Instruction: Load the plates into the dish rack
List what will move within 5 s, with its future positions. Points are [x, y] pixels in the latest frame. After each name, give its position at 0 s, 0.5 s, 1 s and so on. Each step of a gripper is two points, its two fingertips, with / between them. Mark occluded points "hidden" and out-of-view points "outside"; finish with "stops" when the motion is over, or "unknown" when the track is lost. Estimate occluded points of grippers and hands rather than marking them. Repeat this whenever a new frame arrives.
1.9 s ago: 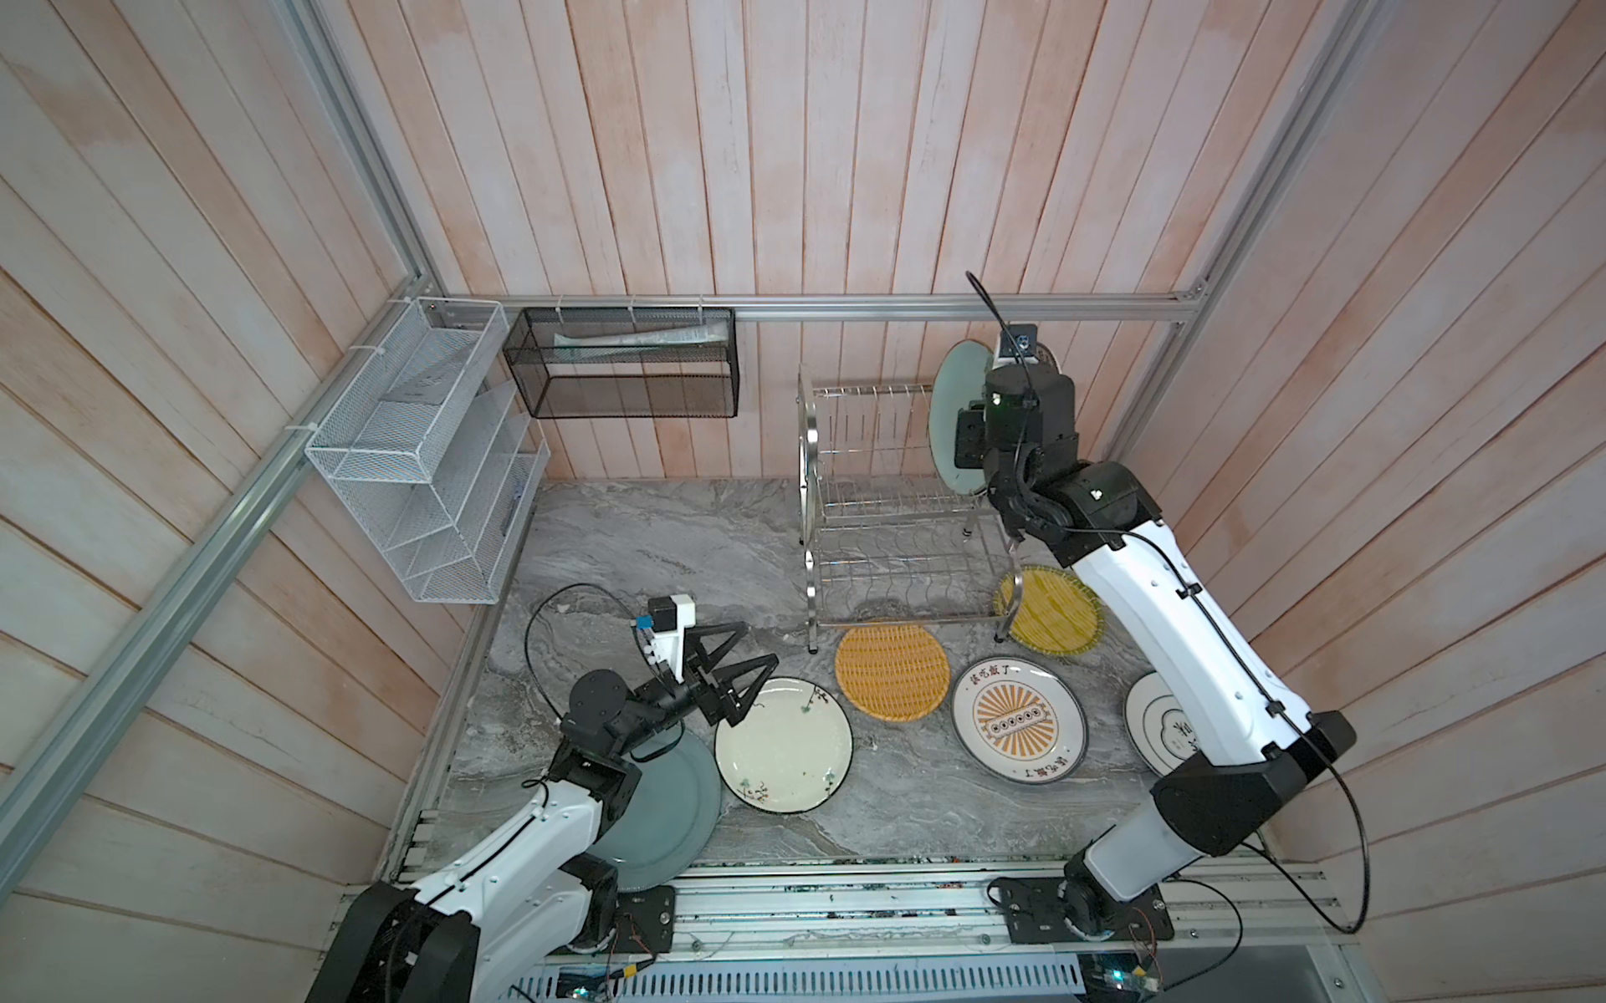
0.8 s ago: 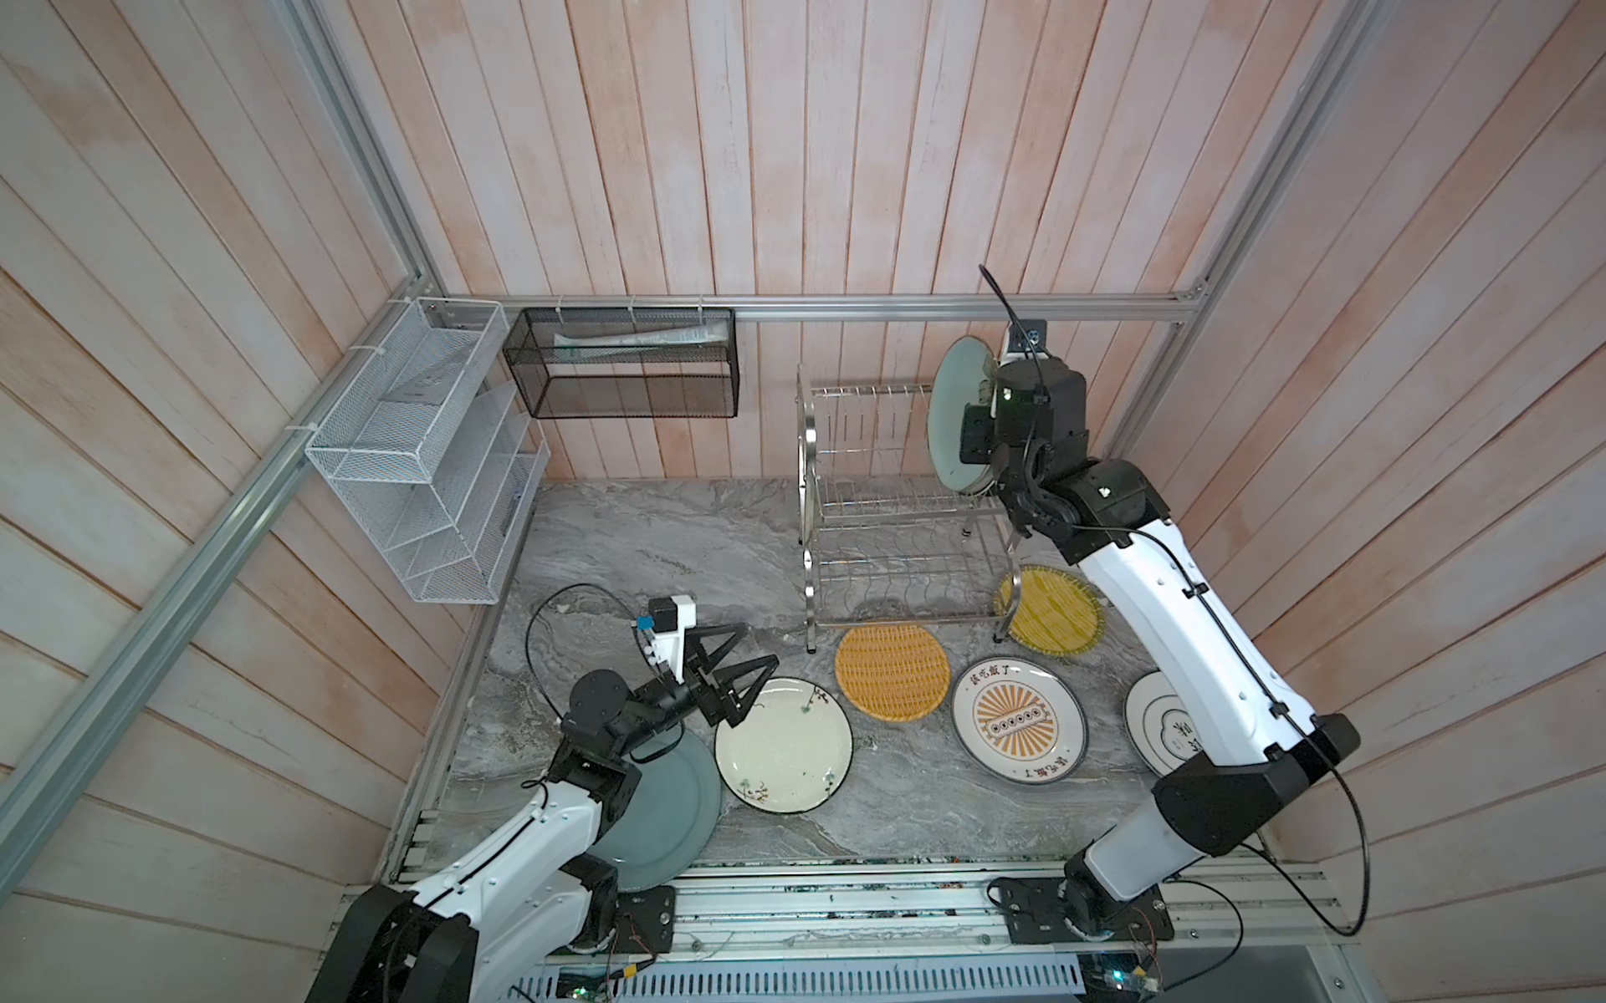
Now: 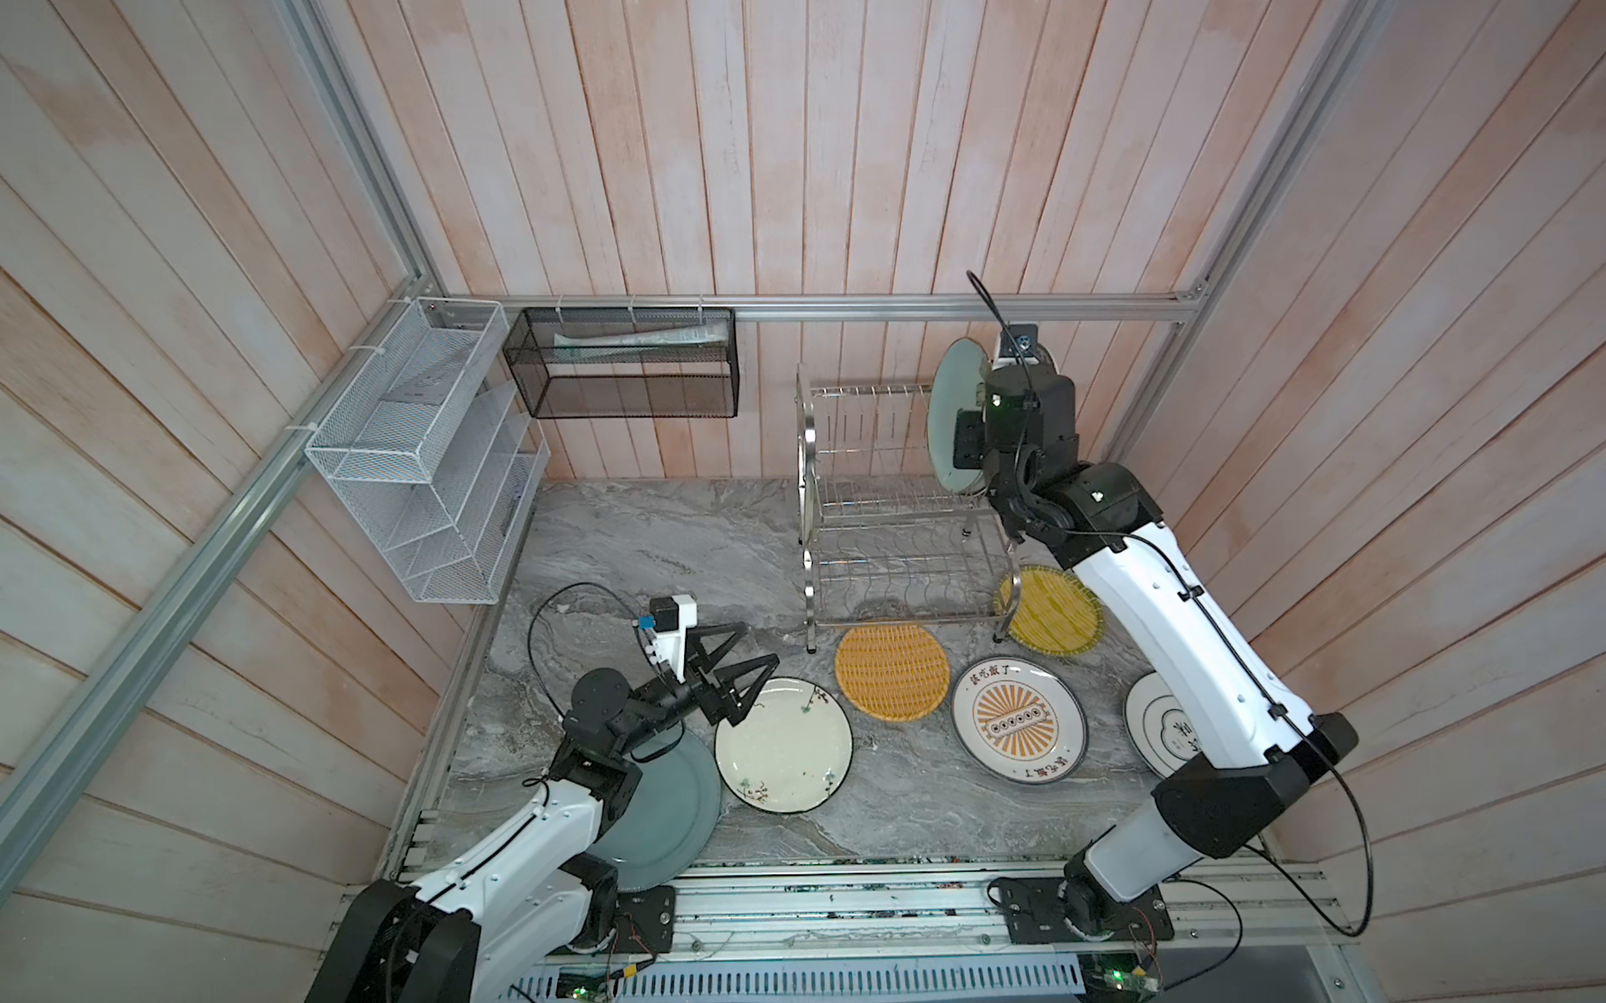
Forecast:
left gripper: [745, 627]/[775, 659] [745, 627]/[775, 659] [745, 627]/[775, 659] [745, 627]/[778, 659] [745, 627]/[778, 657] [743, 627]/[778, 655] [730, 629]/[771, 646] [691, 648]/[733, 650] [652, 682]/[682, 695] [653, 709]/[681, 721] [660, 713]/[684, 724]
right gripper: [956, 416]/[971, 414] [952, 426]/[967, 424] [947, 436]/[964, 433] [946, 436]/[964, 434] [955, 422]/[978, 420] [952, 419]/[981, 417] [970, 422]/[993, 437] [980, 476]/[986, 519] [943, 557]/[957, 594] [912, 599]/[932, 636] [887, 635]/[911, 670]

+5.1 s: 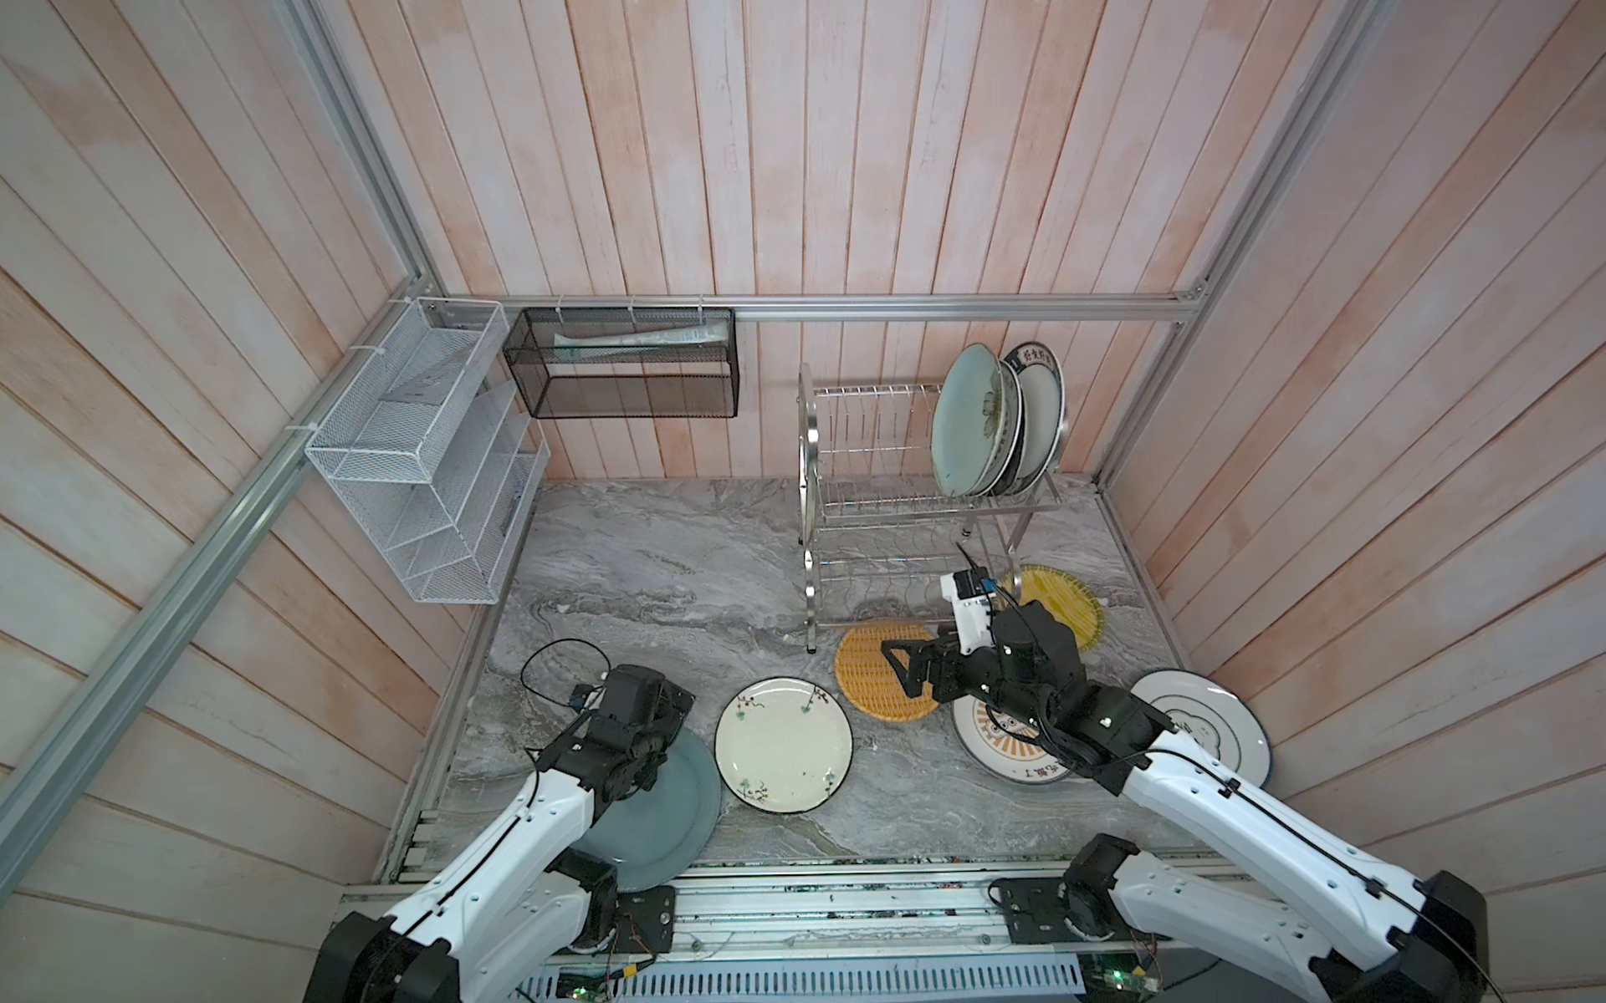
large grey-teal plate: [642, 810] [642, 772] [647, 720] [655, 696] [657, 687] [657, 687] [660, 684] [664, 678] [670, 668] stops
left gripper: [662, 715]/[685, 725] [668, 683]/[690, 694] [670, 637]/[695, 647] [647, 606]/[659, 616] [628, 654]/[636, 664] [633, 699]/[633, 715] [643, 700]/[637, 721] [651, 697]/[643, 721] [664, 695]/[657, 725] [659, 697]/[655, 714] [649, 700]/[647, 711]
right gripper: [881, 644]/[906, 680] [881, 644]/[906, 680] [881, 644]/[906, 680] [875, 643]/[901, 678] [834, 660]/[865, 692] [803, 681]/[840, 708] [803, 689]/[839, 714] [806, 693]/[841, 718] [807, 694]/[842, 719] [812, 692]/[849, 718] [822, 687]/[857, 715]

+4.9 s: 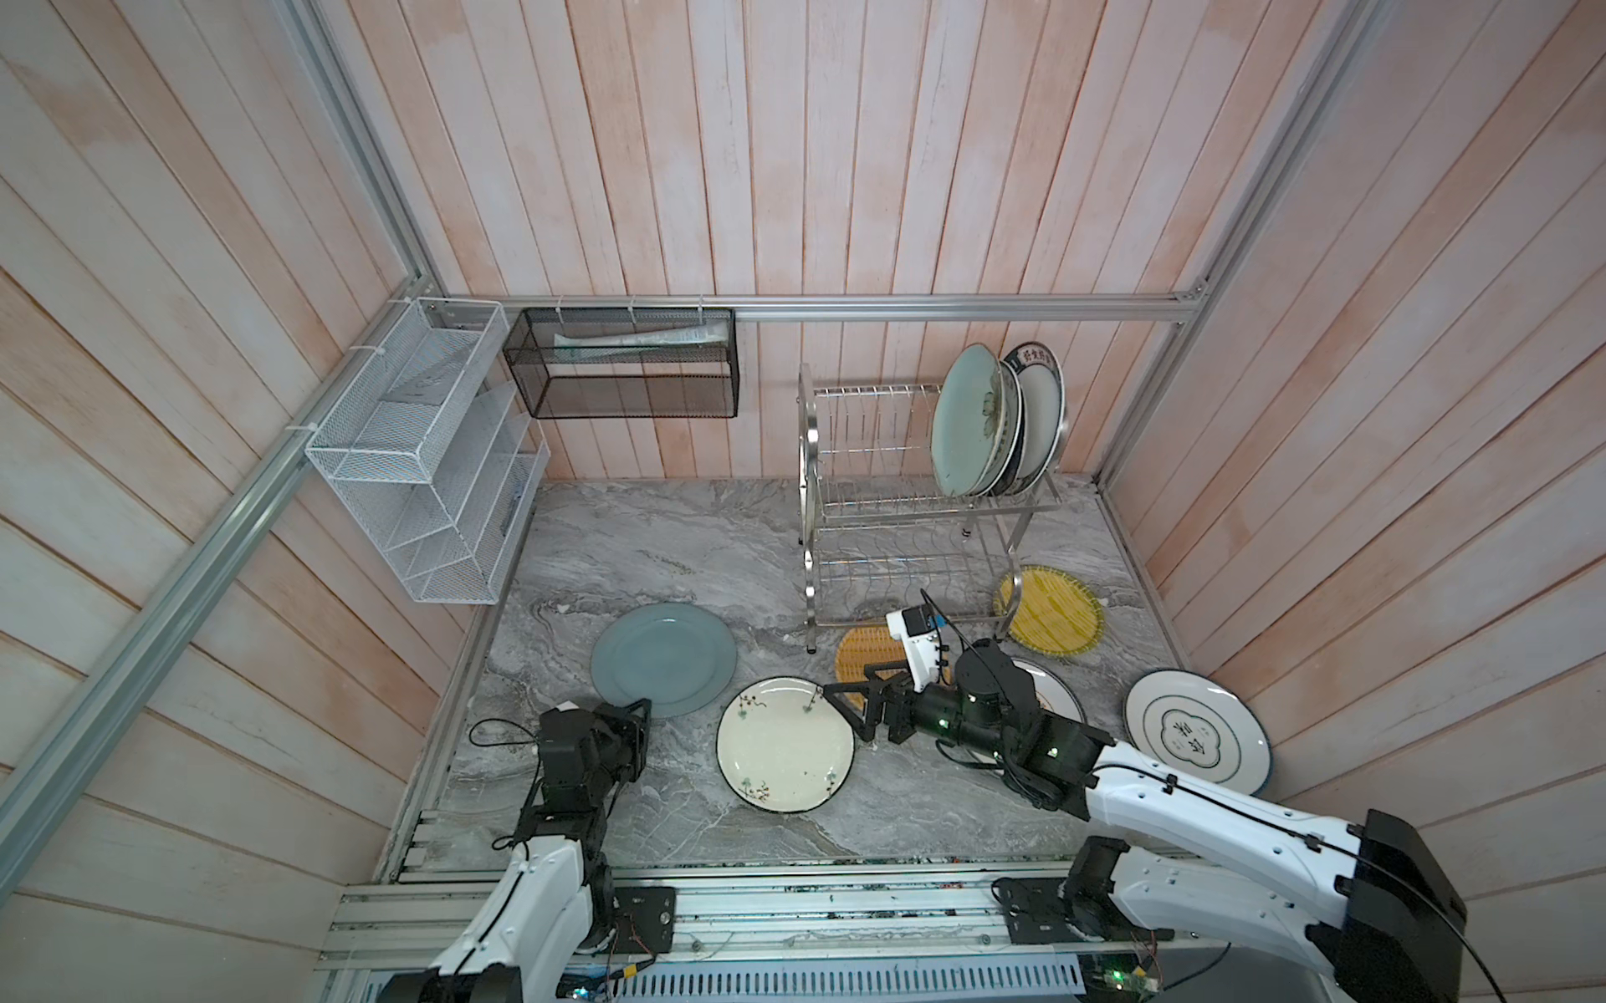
large grey-teal plate: [662, 662] [665, 657] [693, 609] [762, 622] [777, 620] [780, 617] [784, 613] [794, 617] [806, 605] [826, 510] [885, 375]
left gripper: [650, 700]/[647, 712] [647, 700]/[647, 707] [665, 654]/[662, 664] [719, 661]/[717, 671] [732, 658]/[730, 668] [735, 655]/[732, 665] [739, 651]/[737, 660] [735, 642]/[736, 651] [715, 618]/[729, 636] [697, 598]/[731, 632] [697, 601]/[736, 640]
right gripper: [821, 690]/[856, 717] [828, 677]/[861, 707] [836, 649]/[868, 677] [825, 626]/[854, 652] [833, 608]/[853, 629] [838, 606]/[849, 618] [838, 605]/[846, 615] [846, 607]/[854, 616] [862, 595]/[869, 604] [888, 505]/[893, 516] [938, 380]/[945, 390]

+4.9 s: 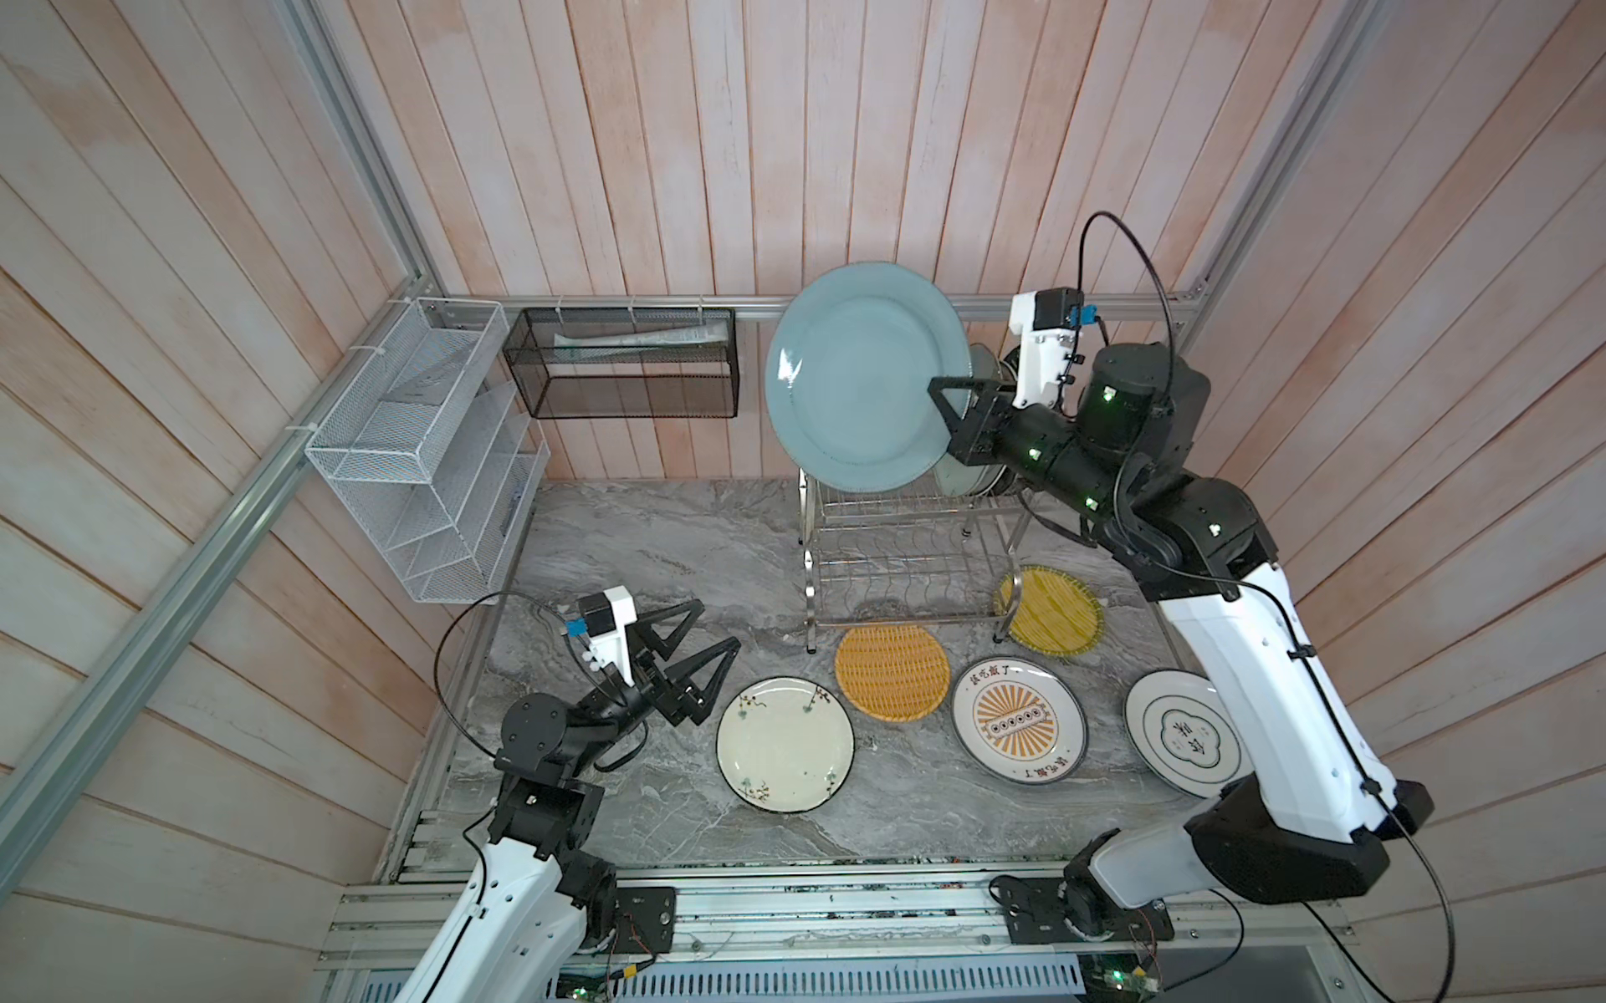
large grey-teal plate: [868, 376] [954, 371] [969, 381] [959, 395] [950, 407] [944, 408] [946, 406] [944, 406] stops
right gripper: [928, 381]/[934, 394] [979, 374]/[989, 376] [976, 384]/[986, 384] [957, 398]/[968, 398] [939, 410]/[952, 410] [930, 414]/[943, 414] [926, 414]/[941, 414] [924, 412]/[939, 412] stops

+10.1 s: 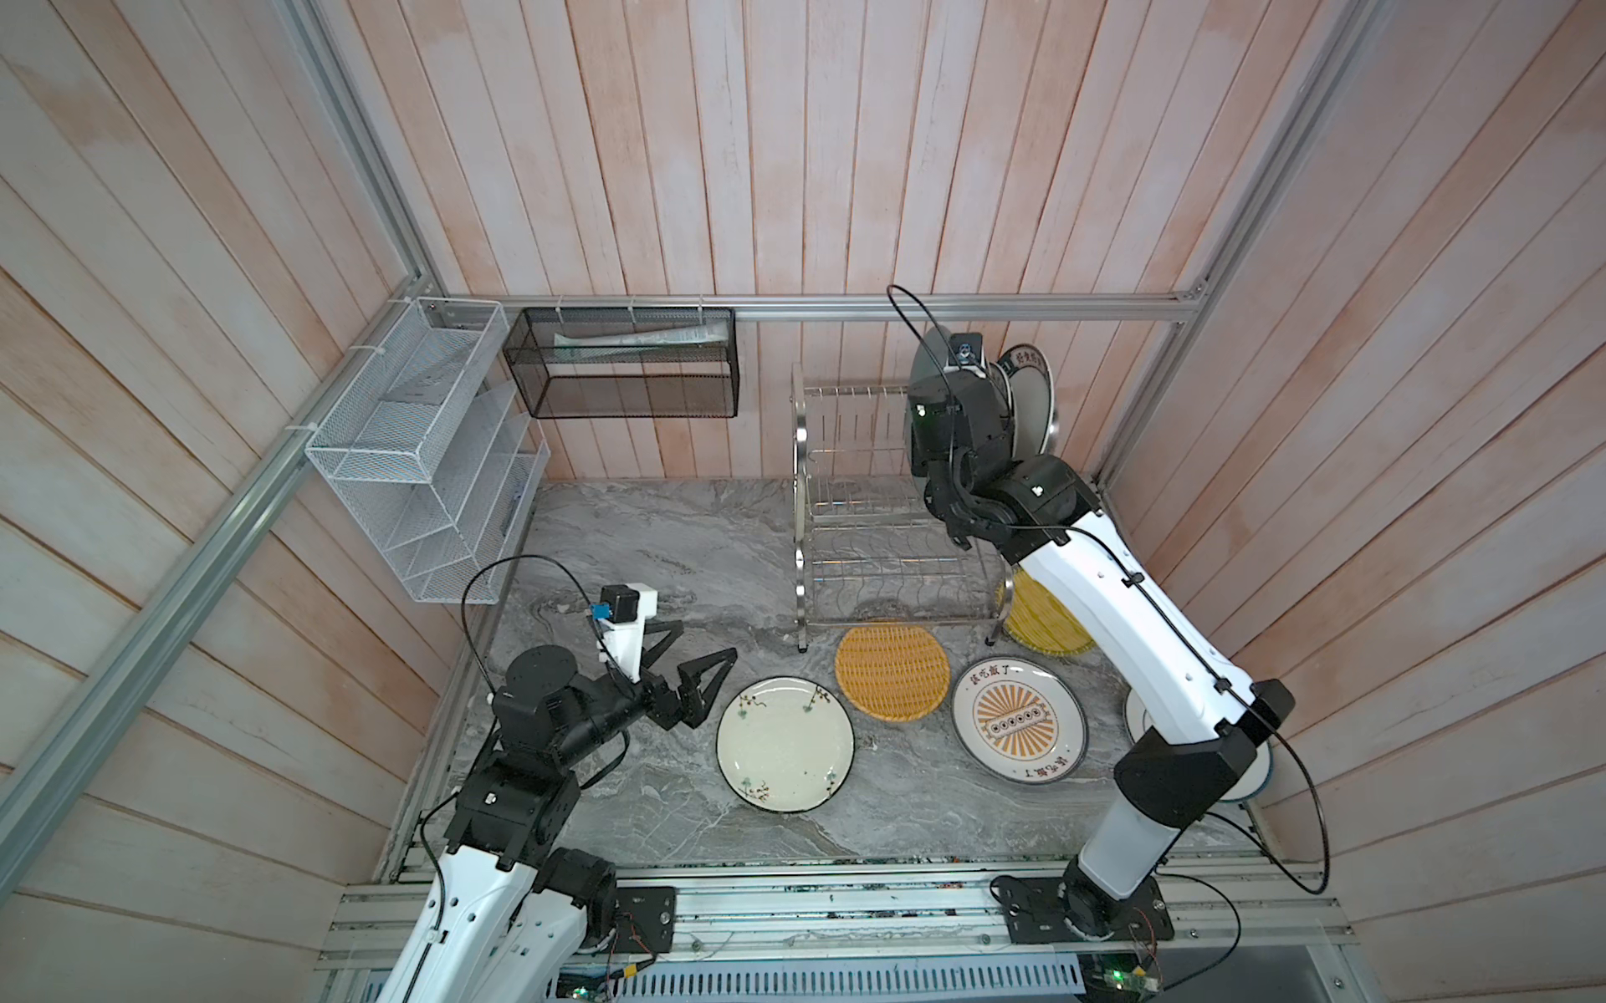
left gripper: [680, 622]/[738, 649] [680, 622]/[738, 649] [680, 622]/[738, 649] [683, 622]/[738, 649] [684, 624]/[738, 649] [688, 640]/[739, 653] [693, 683]/[734, 691] [705, 728]/[741, 746] [725, 742]/[739, 760] [748, 749]/[731, 764] [747, 749]/[734, 762]
right gripper: [913, 421]/[928, 421] [915, 415]/[931, 415] [916, 413]/[935, 413] [923, 410]/[946, 410] [952, 413]/[973, 421] [950, 464]/[957, 502] [926, 568]/[943, 608] [890, 638]/[914, 674] [879, 658]/[907, 694] stops

